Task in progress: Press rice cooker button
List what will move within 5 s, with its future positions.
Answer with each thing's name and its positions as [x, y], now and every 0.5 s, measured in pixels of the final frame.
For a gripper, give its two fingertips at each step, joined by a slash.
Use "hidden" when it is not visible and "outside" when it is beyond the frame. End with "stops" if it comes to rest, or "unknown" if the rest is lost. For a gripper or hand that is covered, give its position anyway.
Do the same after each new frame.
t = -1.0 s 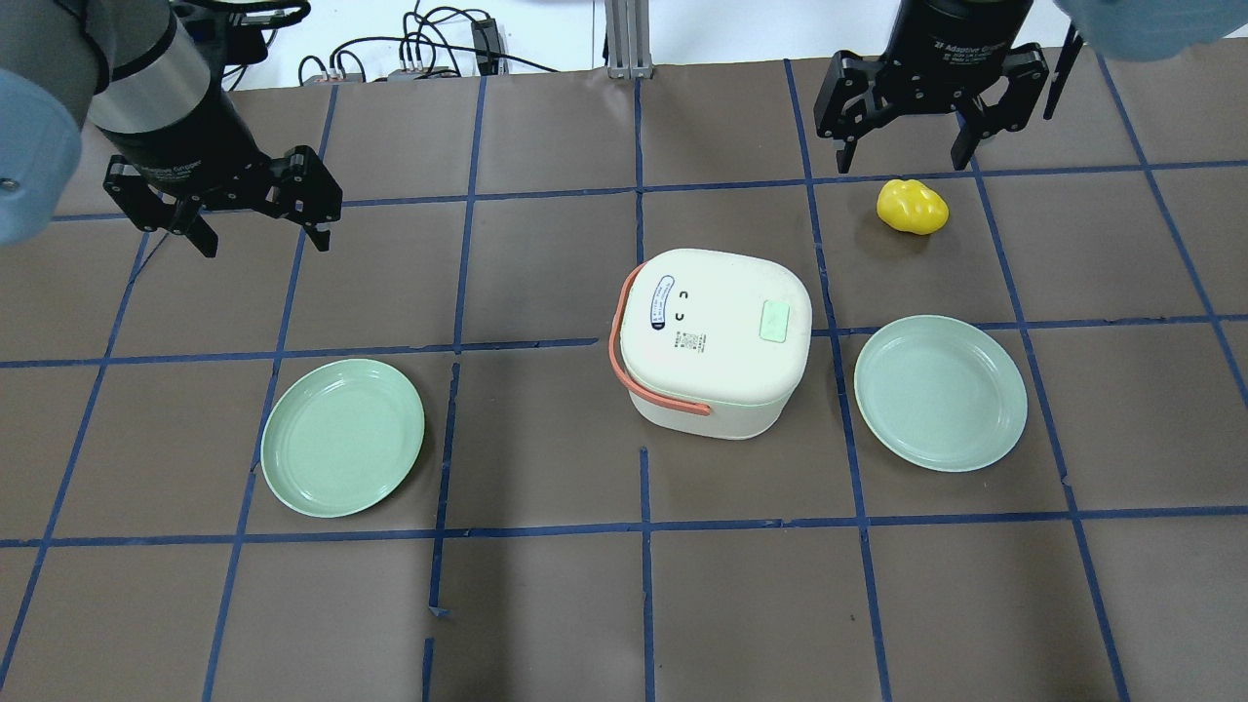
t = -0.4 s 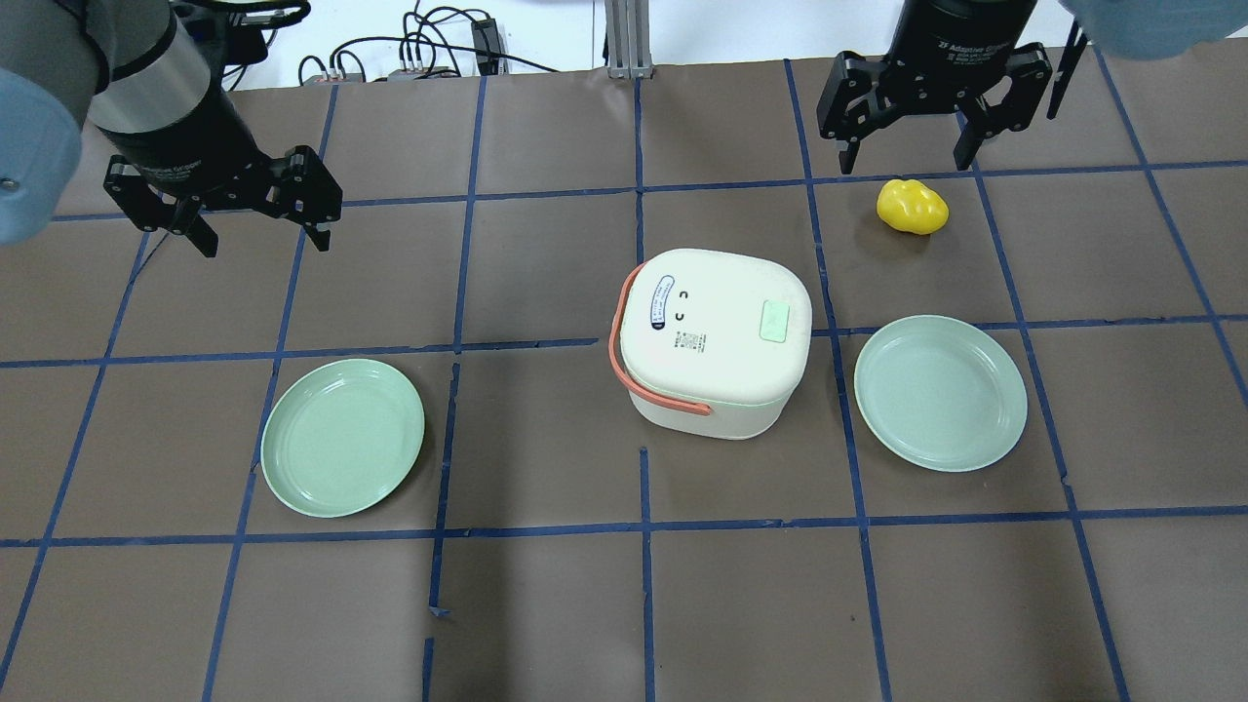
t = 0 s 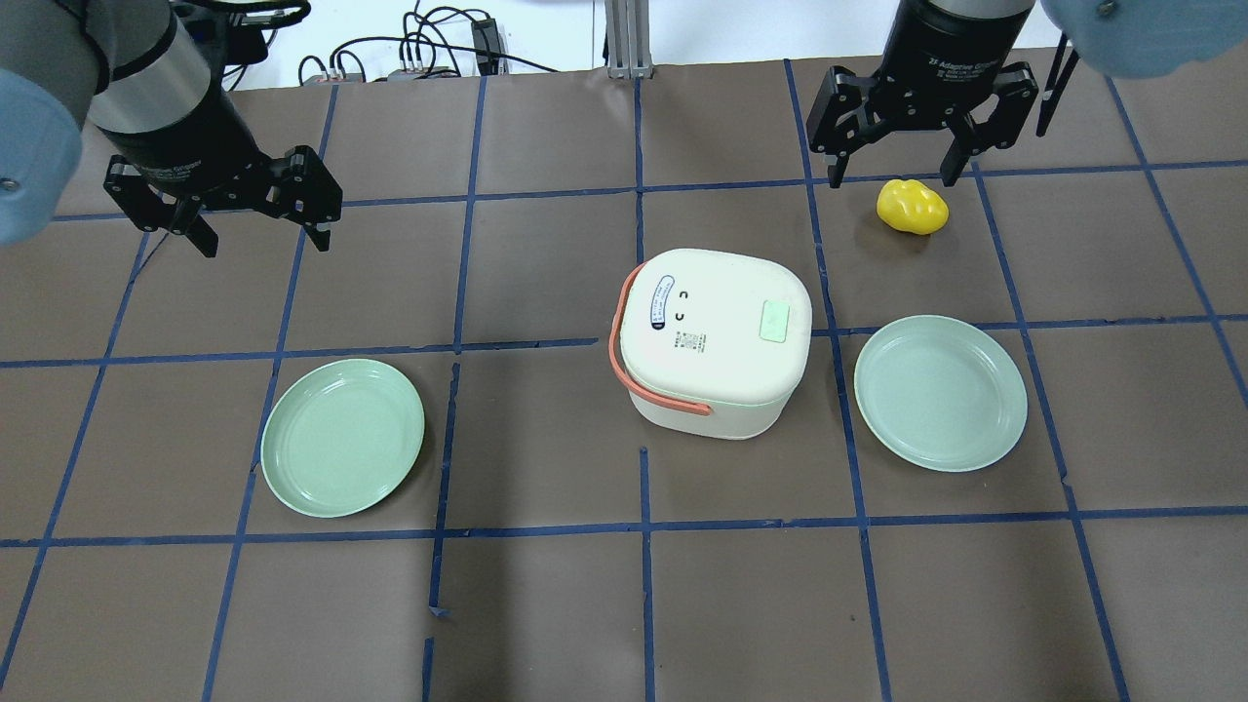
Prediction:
robot's right gripper: [838, 178]/[943, 177] [839, 182]/[930, 182] [836, 187]/[856, 188] [796, 246]/[796, 246] [766, 302]/[767, 302] [773, 318]/[774, 318] [773, 321]/[773, 321] [773, 322]/[773, 322] [772, 328]/[773, 328] [771, 320]/[771, 320] [768, 282]/[773, 283]

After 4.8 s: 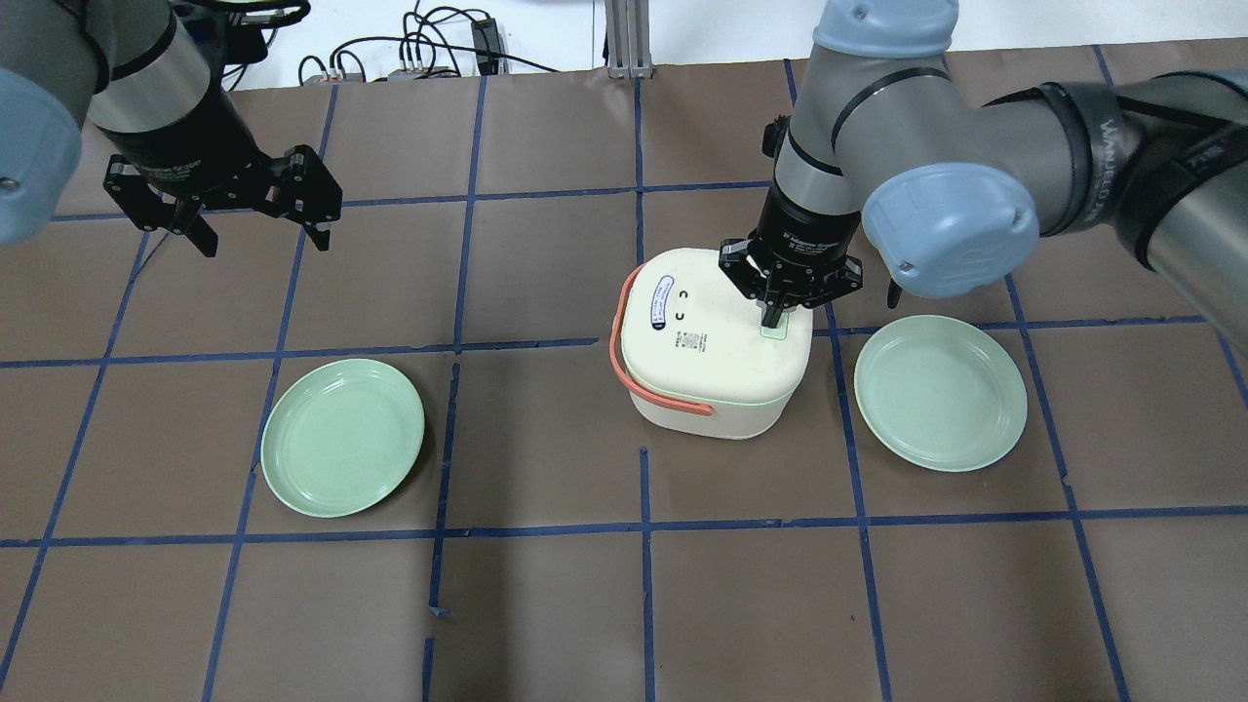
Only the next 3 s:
white rice cooker lid: [716, 324] [686, 302] [657, 279] [636, 263] stops
robot's right gripper: [769, 308]/[770, 308] [770, 229]/[783, 232] [828, 166]/[874, 168] [853, 176]/[931, 168] [844, 187]/[946, 176] stops

